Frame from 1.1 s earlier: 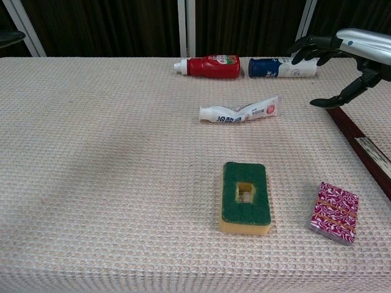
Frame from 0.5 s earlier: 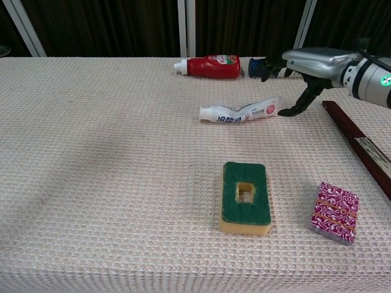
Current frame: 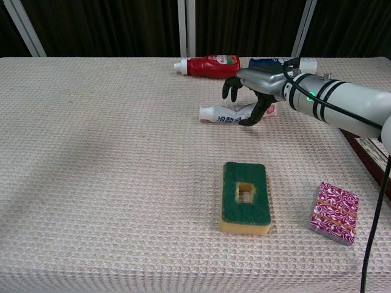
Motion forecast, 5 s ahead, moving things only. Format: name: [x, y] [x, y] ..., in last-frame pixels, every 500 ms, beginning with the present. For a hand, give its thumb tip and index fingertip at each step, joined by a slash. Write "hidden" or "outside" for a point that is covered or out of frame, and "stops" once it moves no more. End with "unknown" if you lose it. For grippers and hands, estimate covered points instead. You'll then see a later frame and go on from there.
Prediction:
white toothpaste tube: [242, 112] [238, 112] [231, 109] [225, 99] [221, 79] [221, 63] [212, 55] [203, 53] [197, 52] [194, 52] [191, 54]
left hand: outside outside outside outside [35, 58]/[60, 39] [84, 80]/[104, 57] [108, 85]/[121, 60] [112, 71]/[120, 57] [114, 62]/[120, 50] [125, 73]/[131, 47] [139, 74]/[147, 47]
right hand: [239, 123]/[224, 98] [233, 122]/[222, 103] [225, 118]/[217, 101] [218, 108]/[210, 90] [217, 90]/[205, 69] [218, 73]/[198, 56] [209, 64]/[189, 48] [198, 63]/[181, 47] [188, 64]/[174, 46] [185, 63]/[171, 46] [181, 64]/[168, 46]

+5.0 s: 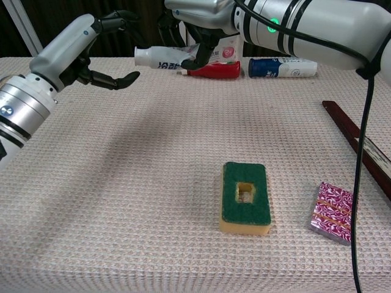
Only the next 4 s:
white toothpaste tube: [191, 54] [191, 56] [188, 55] [187, 54] [185, 51] [181, 48] [191, 63] [210, 93] [211, 106]
left hand: [139, 74]/[147, 47] [138, 74]/[143, 51] [133, 69]/[137, 53] [131, 65]/[130, 56] [130, 60]/[127, 56] [130, 53]/[128, 50] [105, 47]/[105, 46] [50, 41]/[53, 37] [23, 45]/[26, 32]
right hand: [181, 64]/[168, 46] [182, 66]/[169, 49] [180, 64]/[167, 48] [180, 62]/[168, 46] [179, 59]/[166, 42] [175, 57]/[162, 39] [185, 72]/[174, 54] [211, 102]/[192, 73] [222, 117]/[190, 69]

